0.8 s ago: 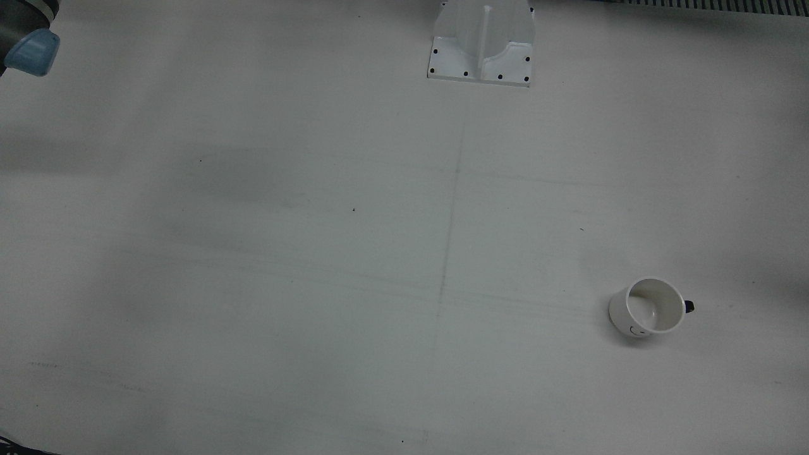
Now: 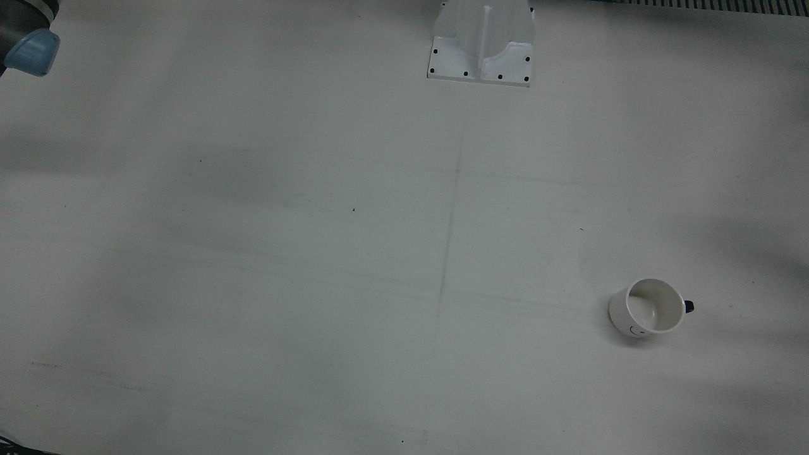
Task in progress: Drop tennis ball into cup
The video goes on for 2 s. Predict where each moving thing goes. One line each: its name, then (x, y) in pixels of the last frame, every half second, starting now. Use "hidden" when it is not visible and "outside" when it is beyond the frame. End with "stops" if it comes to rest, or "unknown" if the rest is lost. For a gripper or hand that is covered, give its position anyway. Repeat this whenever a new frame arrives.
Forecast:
yellow tennis ball: hidden (718, 303) (697, 306) (671, 310) (646, 313)

